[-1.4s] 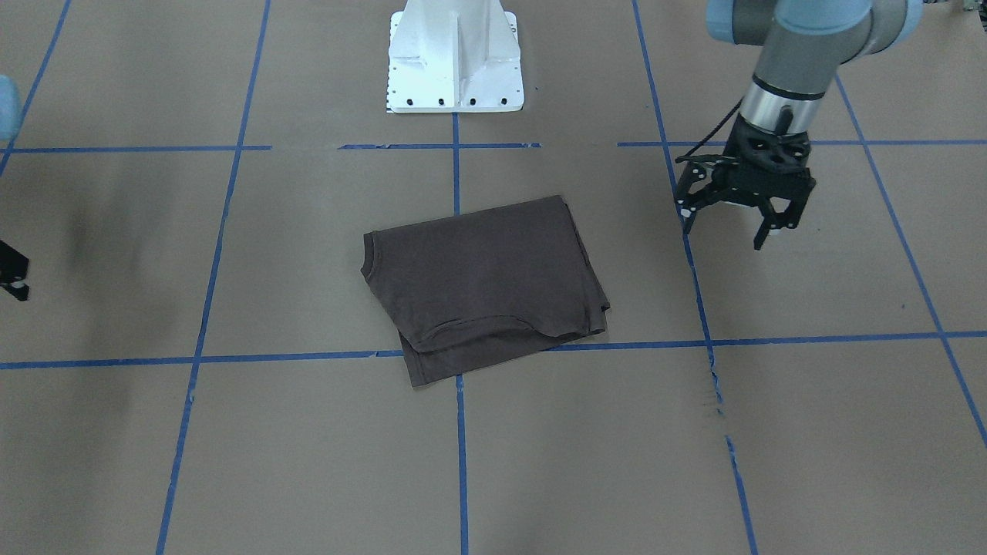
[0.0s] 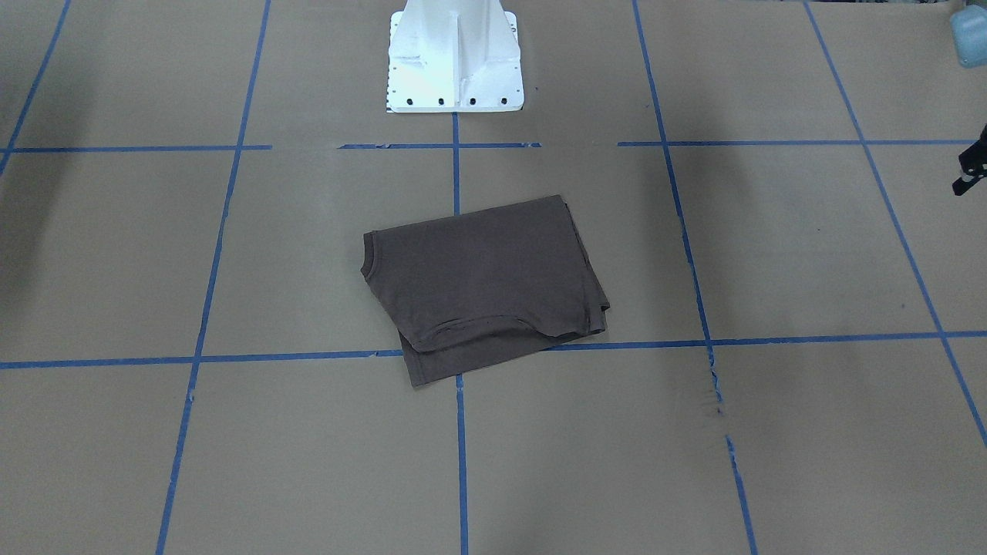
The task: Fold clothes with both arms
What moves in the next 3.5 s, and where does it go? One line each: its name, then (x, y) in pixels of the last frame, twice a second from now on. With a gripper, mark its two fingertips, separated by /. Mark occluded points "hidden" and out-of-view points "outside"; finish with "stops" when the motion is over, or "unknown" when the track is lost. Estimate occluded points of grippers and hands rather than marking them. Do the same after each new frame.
robot's left gripper: outside/(958, 193) outside outside stops

